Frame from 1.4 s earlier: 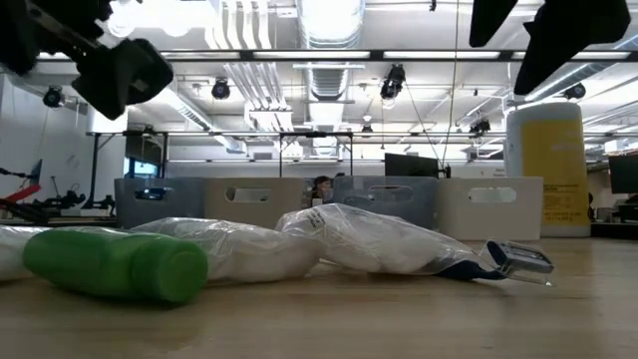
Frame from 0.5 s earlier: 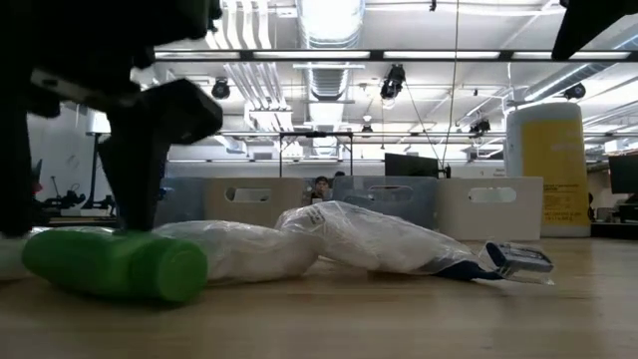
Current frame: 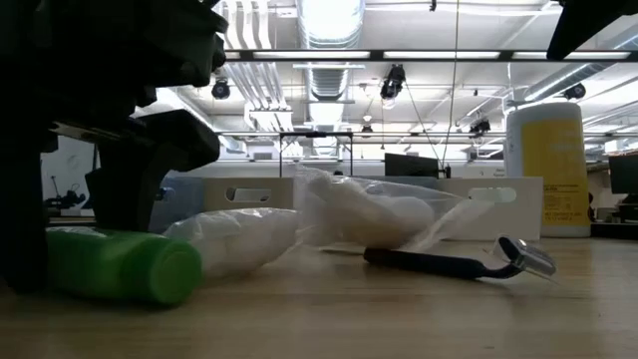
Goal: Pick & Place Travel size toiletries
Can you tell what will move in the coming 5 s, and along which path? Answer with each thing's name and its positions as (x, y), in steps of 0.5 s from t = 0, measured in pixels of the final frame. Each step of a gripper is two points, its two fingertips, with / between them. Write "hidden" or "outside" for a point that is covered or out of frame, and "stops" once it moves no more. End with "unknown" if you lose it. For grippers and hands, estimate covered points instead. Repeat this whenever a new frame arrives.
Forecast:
green bottle: (108, 265) (181, 158) (255, 51) (313, 7) (361, 6) (363, 5) (371, 11) (407, 39) (477, 106) (475, 154) (485, 186)
clear bag of cotton swabs: (211, 244) (199, 246) (186, 248) stops
clear bag of cotton balls: (375, 211) (368, 220) (362, 229) stops
robot's left gripper: (121, 283)/(28, 298) (82, 225)/(10, 221) (213, 62)/(199, 36) (339, 37)/(353, 19) (357, 21)/(370, 2) (361, 18)/outside (361, 20)/outside (303, 88)/(326, 61) (244, 111)/(257, 86) (200, 138)/(213, 107) (200, 149)/(216, 122)
robot's right gripper: outside/(555, 58) outside/(555, 58) (529, 8)/(536, 59) outside/(444, 8) outside/(398, 16) outside/(390, 14) outside/(382, 19) (401, 36)/(414, 48) (458, 114)/(470, 116) (466, 155)/(480, 154) (468, 169)/(491, 166)

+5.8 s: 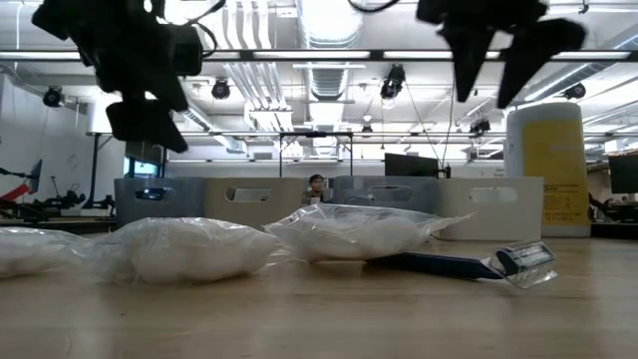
clear bag of white cotton: (12, 251) (12, 251) (12, 251) (12, 251) (12, 251) (12, 251) (10, 251) (49, 208) (115, 136) (184, 87) (265, 135)
clear bag of cotton swabs: (181, 249) (181, 249) (181, 249) (181, 249) (181, 249) (181, 250) (181, 251) (174, 253) (164, 255) (155, 256) (155, 256)
robot's left gripper: (187, 143)/(189, 103) (71, 144)/(20, 77) outside outside outside outside outside/(12, 216) outside (2, 193)/(1, 189) (207, 67)/(207, 65) (259, 113)/(260, 113)
robot's right gripper: (461, 103)/(499, 109) (500, 103)/(533, 117) (509, 91)/(543, 112) (527, 81)/(560, 106) (523, 80)/(558, 107) (518, 83)/(554, 107) (506, 86)/(543, 109) (496, 90)/(535, 112) (498, 93)/(528, 110) (461, 38)/(487, 58) (451, 25)/(482, 49)

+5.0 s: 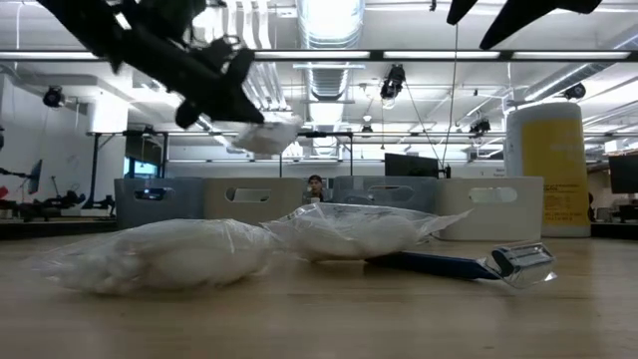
clear bag of white cotton: (265, 135) (271, 189) (259, 211) hidden hidden hidden hidden hidden hidden hidden hidden
clear bag of cotton swabs: (155, 256) (155, 256) (155, 256) (155, 256) (155, 256) (155, 256) (150, 256) (122, 256) (106, 256) stops
clear bag of cotton balls: (359, 232) (359, 232) (359, 232) (359, 232) (359, 232) (359, 232) (347, 233) (286, 236) (249, 237) stops
robot's left gripper: (259, 113)/(260, 113) (274, 166)/(277, 165) (251, 172)/(265, 171) (261, 103)/(268, 83) (250, 116)/(252, 73) (293, 144)/(288, 104) (347, 227)/(353, 203) (261, 226)/(262, 217) (200, 129)/(176, 104) (183, 83)/(166, 53) (180, 54)/(163, 20)
robot's right gripper: (451, 25)/(482, 49) (453, 28)/(487, 52) (458, 32)/(493, 54) (473, 36)/(511, 61) (499, 42)/(542, 73) (508, 125)/(538, 144) (547, 132)/(571, 148) (485, 173)/(516, 189) (411, 251)/(465, 262) (404, 305)/(455, 294) (434, 307)/(446, 301)

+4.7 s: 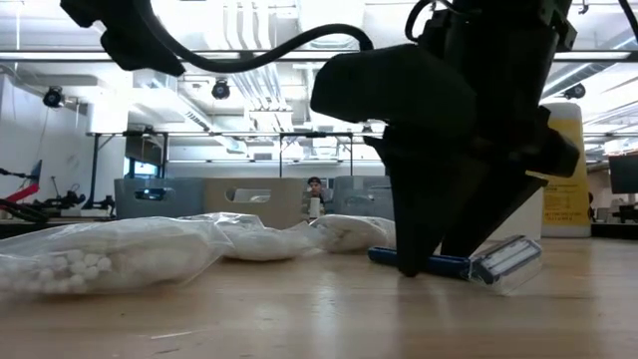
wrapped blue razor: (456, 263) (456, 263) (409, 144) (368, 107) (370, 156) (374, 202) hidden hidden hidden hidden hidden
robot's left gripper: (181, 66)/(164, 33) (179, 48)/(162, 12) (176, 18)/outside (192, 26)/outside (186, 52)/(193, 26) (183, 65)/(191, 40) (167, 85)/(171, 57) (192, 97)/(184, 56) (204, 147)/(195, 112) (239, 183)/(225, 164) (216, 244)/(198, 242)
robot's right gripper: (421, 316)/(458, 303) (436, 281)/(439, 280) (378, 94)/(382, 97) (341, 119)/(344, 120) (366, 176)/(369, 177) (364, 190)/(385, 193) (328, 142)/(359, 153) (346, 107)/(399, 140) (299, 180)/(379, 232) (299, 181)/(373, 230) (284, 180)/(345, 223)

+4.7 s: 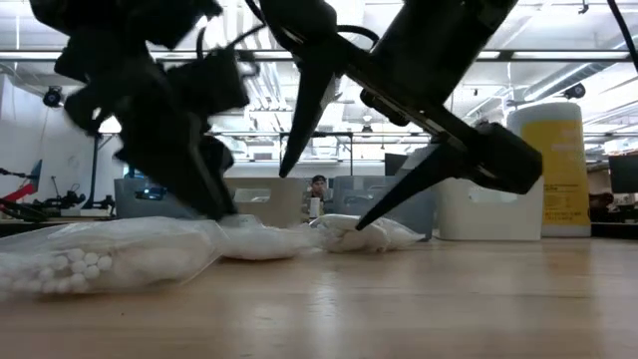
clear bag of cotton balls: (249, 237) (232, 235) (225, 235) (229, 236) (229, 236) (229, 236) (229, 236) (184, 238) (225, 167) (265, 96) (278, 123)
robot's left gripper: (238, 220)/(224, 212) (210, 245)/(194, 240) (233, 163)/(215, 146) (288, 165)/(269, 145) (306, 194)/(269, 188) (316, 217)/(285, 213) (309, 236)/(280, 234) (244, 247)/(232, 245) (228, 205)/(228, 205) (271, 65)/(271, 65) (278, 104)/(278, 104)
robot's right gripper: (288, 176)/(357, 225) (283, 189)/(344, 230) (291, 181)/(346, 218) (391, 118)/(458, 159) (406, 121)/(481, 165) (490, 129)/(565, 165) (523, 123)/(618, 166) (529, 134)/(618, 170) (535, 136)/(610, 168) (492, 132)/(559, 163) (464, 132)/(534, 162)

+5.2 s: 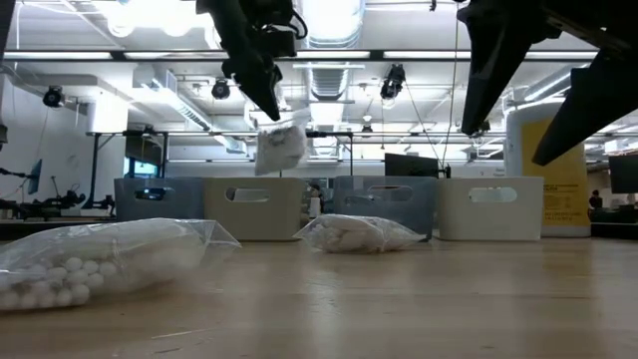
clear bag of cotton balls: (280, 144) (255, 166) (251, 186) (251, 204) hidden hidden hidden hidden hidden hidden hidden
robot's left gripper: (276, 116)/(276, 116) (254, 145)/(254, 145) (255, 145)/(255, 145) (265, 170)/(265, 171) (255, 142)/(252, 148) (183, 77)/(153, 52) (42, 96)/outside outside (50, 236)/(56, 187) (104, 246)/(100, 225) (99, 257)/(80, 233)
robot's right gripper: (468, 134)/(535, 162) (487, 146)/(545, 163) (484, 132)/(538, 143) (487, 123)/(536, 135) (480, 119)/(536, 134) (451, 106)/(513, 134) (362, 87)/(423, 138) (343, 91)/(402, 147) (357, 68)/(419, 143) (346, 89)/(405, 149) (333, 90)/(399, 153)

